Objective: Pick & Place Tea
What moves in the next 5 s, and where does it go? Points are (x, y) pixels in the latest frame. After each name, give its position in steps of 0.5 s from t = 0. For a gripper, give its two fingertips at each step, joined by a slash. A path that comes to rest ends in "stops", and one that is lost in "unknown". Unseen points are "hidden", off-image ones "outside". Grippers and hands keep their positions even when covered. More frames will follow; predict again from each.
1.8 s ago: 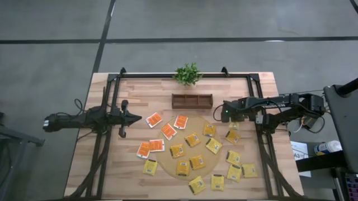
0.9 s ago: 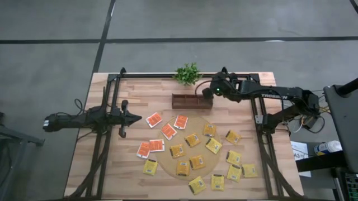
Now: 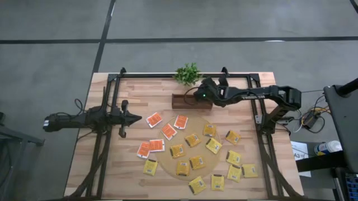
robot's right gripper: (206, 83)/(206, 83) (204, 85)/(205, 85) (204, 87)/(204, 87) (205, 89)/(205, 89) (205, 90)/(205, 90) (203, 91)/(206, 90) (201, 92)/(207, 89) (199, 80)/(205, 76) (205, 85)/(210, 80) (210, 101)/(215, 96) (215, 112)/(218, 106)

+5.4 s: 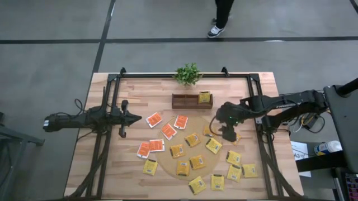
robot's right gripper: (219, 131)/(219, 124) (224, 143)/(224, 136) (232, 155)/(232, 148) (240, 156)/(239, 149) (238, 150)/(236, 144) (230, 150)/(228, 144) (230, 150)/(227, 145) (231, 154)/(228, 148) (232, 154)/(229, 149) (233, 157)/(229, 152) (232, 156)/(230, 152)

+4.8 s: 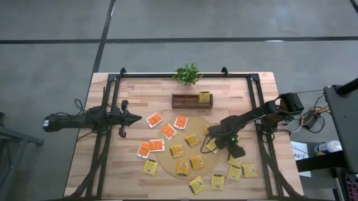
yellow tea bag: (235, 160) (235, 161) (235, 161) (235, 161) (236, 163) (238, 164) (238, 165) (238, 166) (238, 164) (227, 155) (215, 141)
robot's right gripper: (232, 156)/(230, 152) (232, 155)/(230, 153) (231, 155)/(230, 153) (232, 156)/(230, 153) (235, 159)/(232, 156) (233, 160)/(232, 158) (233, 160)/(233, 159) (233, 160)/(233, 160) (233, 157)/(233, 157) (223, 146)/(223, 146) (214, 133)/(214, 133)

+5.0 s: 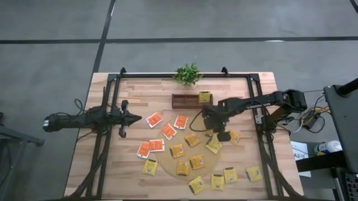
yellow tea bag: (215, 141) (211, 135) (207, 130) (206, 129) (206, 129) (206, 129) (206, 129) (206, 130) (206, 132) (206, 132) (203, 125)
robot's right gripper: (214, 133)/(214, 133) (213, 124)/(213, 124) (209, 113)/(209, 113) (207, 119)/(207, 118) (204, 123)/(203, 116) (205, 126)/(204, 120) (205, 127)/(204, 121) (207, 129)/(205, 123) (206, 127)/(205, 125) (206, 126)/(206, 126) (204, 116)/(204, 116)

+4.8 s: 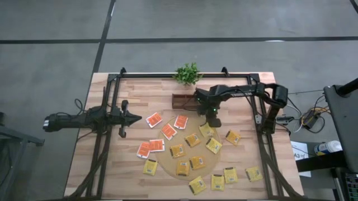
yellow tea bag: (206, 130) (198, 118) (198, 118) (198, 118) (198, 118) (198, 118) (198, 119) (199, 119) (199, 119) (199, 119) (199, 115)
robot's right gripper: (207, 122)/(207, 122) (202, 111)/(202, 111) (201, 110)/(201, 110) (195, 110)/(196, 107) (194, 110)/(198, 106) (197, 116)/(202, 112) (196, 119)/(201, 114) (192, 118)/(197, 113) (193, 118)/(198, 113) (193, 118)/(196, 116) (194, 113)/(194, 112)

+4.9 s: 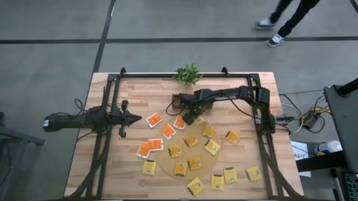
yellow tea bag: (199, 118) (200, 103) (202, 98) (203, 98) (203, 98) (203, 98) (204, 99) (204, 99) hidden hidden hidden
robot's right gripper: (194, 115)/(195, 114) (196, 98)/(197, 98) (201, 87)/(202, 86) (204, 88)/(204, 87) (204, 88)/(205, 88) (202, 89)/(205, 88) (201, 90)/(207, 87) (200, 87)/(206, 84) (196, 90)/(202, 85) (194, 97)/(198, 92) (192, 106)/(195, 100)

